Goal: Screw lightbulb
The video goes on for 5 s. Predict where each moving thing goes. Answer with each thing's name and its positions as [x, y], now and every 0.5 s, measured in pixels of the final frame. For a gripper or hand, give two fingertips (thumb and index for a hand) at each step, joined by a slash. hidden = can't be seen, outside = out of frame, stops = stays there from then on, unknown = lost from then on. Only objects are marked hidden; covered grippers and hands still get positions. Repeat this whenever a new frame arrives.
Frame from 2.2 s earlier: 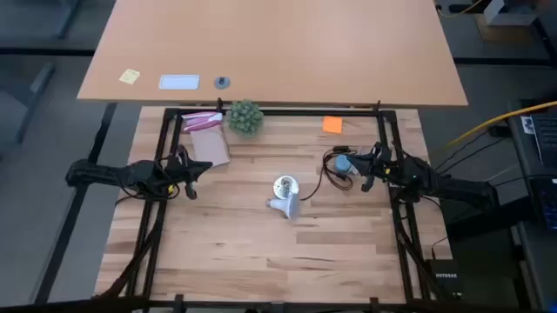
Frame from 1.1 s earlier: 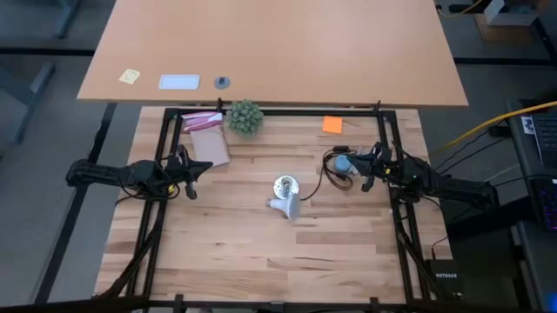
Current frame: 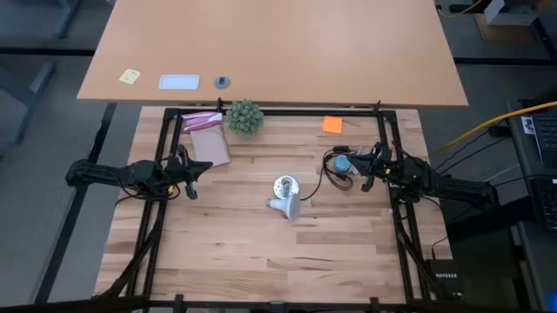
human hand: outside outside outside outside outside outside outside outside [380, 13]/[374, 19] [419, 23]/[408, 31] outside
robot's left gripper: [213, 164]/[213, 164] [212, 163]/[212, 163] [208, 158]/[208, 158] [215, 160]/[215, 160] [234, 168]/[234, 168] [264, 184]/[264, 184] [268, 176]/[268, 176] [267, 174]/[268, 182] [269, 187]/[270, 197] [280, 199]/[281, 210] [274, 195]/[275, 205]

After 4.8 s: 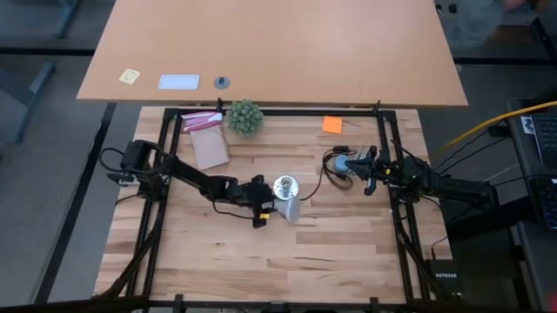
white light bulb: [286, 208] [288, 205] [288, 208] [289, 210] [290, 210] [291, 208] [295, 206] [302, 200] [305, 182] [307, 176] [295, 178]
robot's left gripper: [275, 197]/[276, 208] [274, 197]/[275, 207] [272, 206]/[273, 216] [277, 201]/[278, 210] [282, 206]/[282, 215] [283, 206]/[284, 214] [286, 206]/[286, 213] [296, 201]/[296, 208] [300, 183]/[301, 190] stops
robot's right gripper: [345, 163]/[345, 163] [345, 163]/[345, 163] [345, 163]/[345, 163] [345, 164]/[345, 163] [344, 168]/[344, 167] [339, 172]/[339, 171] [338, 171]/[338, 171] [340, 168]/[340, 167] [338, 168]/[338, 167] [323, 170]/[323, 169] [302, 170]/[302, 169]

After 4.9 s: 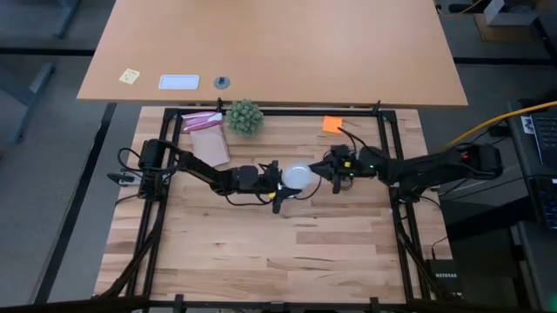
robot's right gripper: [307, 169]/[307, 168] [302, 181]/[302, 180] [302, 185]/[302, 184] [301, 184]/[301, 183] [300, 181]/[300, 180] stops

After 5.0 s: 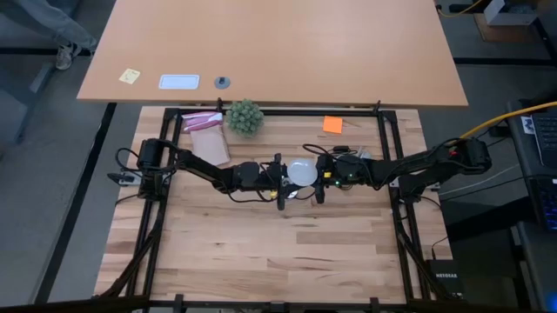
white light bulb: [301, 174] [300, 170] [289, 165] [282, 166] [272, 168] [265, 168] [279, 167] [286, 168] [288, 173] stops
robot's left gripper: [305, 175]/[306, 184] [304, 169]/[305, 178] [288, 165]/[291, 174] [276, 169]/[279, 178] [268, 173]/[272, 181] [270, 169]/[273, 177] [288, 168]/[291, 176] [292, 168]/[295, 176] [292, 174]/[295, 182] stops
robot's right gripper: [297, 179]/[297, 178] [303, 173]/[303, 172] [311, 175]/[311, 174] [311, 175]/[311, 175] [311, 175]/[311, 175] [311, 174]/[311, 174] [311, 172]/[311, 171] [311, 171]/[311, 171] [311, 171]/[311, 171] [308, 170]/[308, 169] [298, 173]/[298, 172]

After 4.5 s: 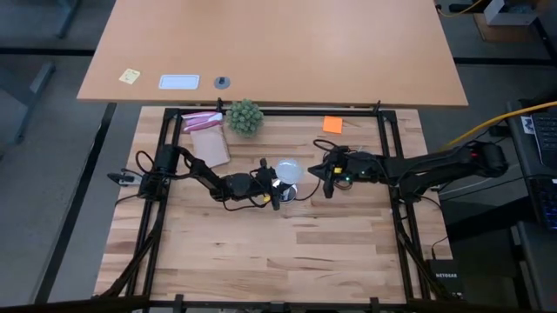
robot's right gripper: [308, 170]/[308, 169] [298, 173]/[298, 172] [302, 179]/[302, 178] [301, 178]/[301, 177] [304, 160]/[305, 159] [288, 162]/[288, 161] [284, 169]/[284, 168] [285, 179]/[285, 178] stops

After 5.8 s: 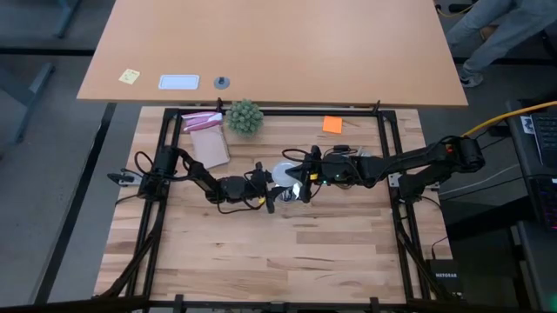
robot's right gripper: [287, 176]/[287, 176] [286, 176]/[286, 175] [287, 173]/[287, 172] [292, 170]/[292, 170] [293, 172]/[293, 171] [298, 195]/[298, 194] [307, 194]/[307, 193] [304, 197]/[304, 196] [291, 206]/[291, 205] [292, 200]/[292, 199] [300, 191]/[301, 190]

